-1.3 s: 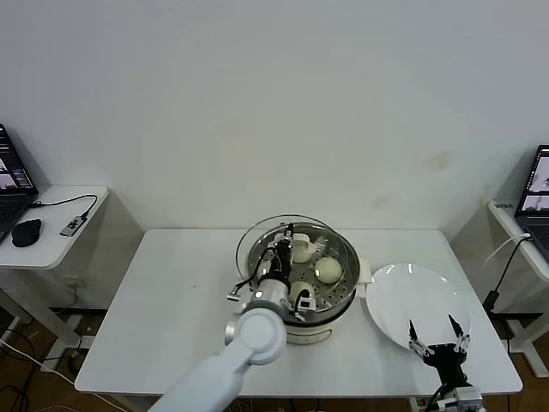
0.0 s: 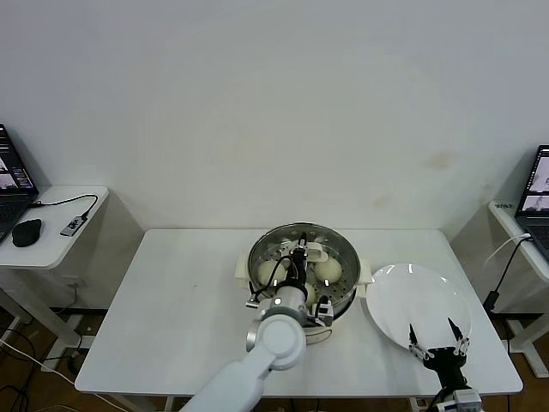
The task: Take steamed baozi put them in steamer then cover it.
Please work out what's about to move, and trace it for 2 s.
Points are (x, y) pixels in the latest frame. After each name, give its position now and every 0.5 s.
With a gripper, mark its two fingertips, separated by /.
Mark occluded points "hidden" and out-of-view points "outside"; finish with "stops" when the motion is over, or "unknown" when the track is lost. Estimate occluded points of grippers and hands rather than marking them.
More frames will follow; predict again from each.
robot's left gripper: (307, 232)/(307, 234) (306, 230)/(306, 236) (299, 229)/(302, 251) (247, 250)/(270, 277) (178, 304)/(217, 312)
robot's right gripper: (448, 318)/(412, 323) (447, 319)/(411, 324) (445, 320)/(409, 325) (441, 318)/(405, 323) (427, 319)/(391, 327)

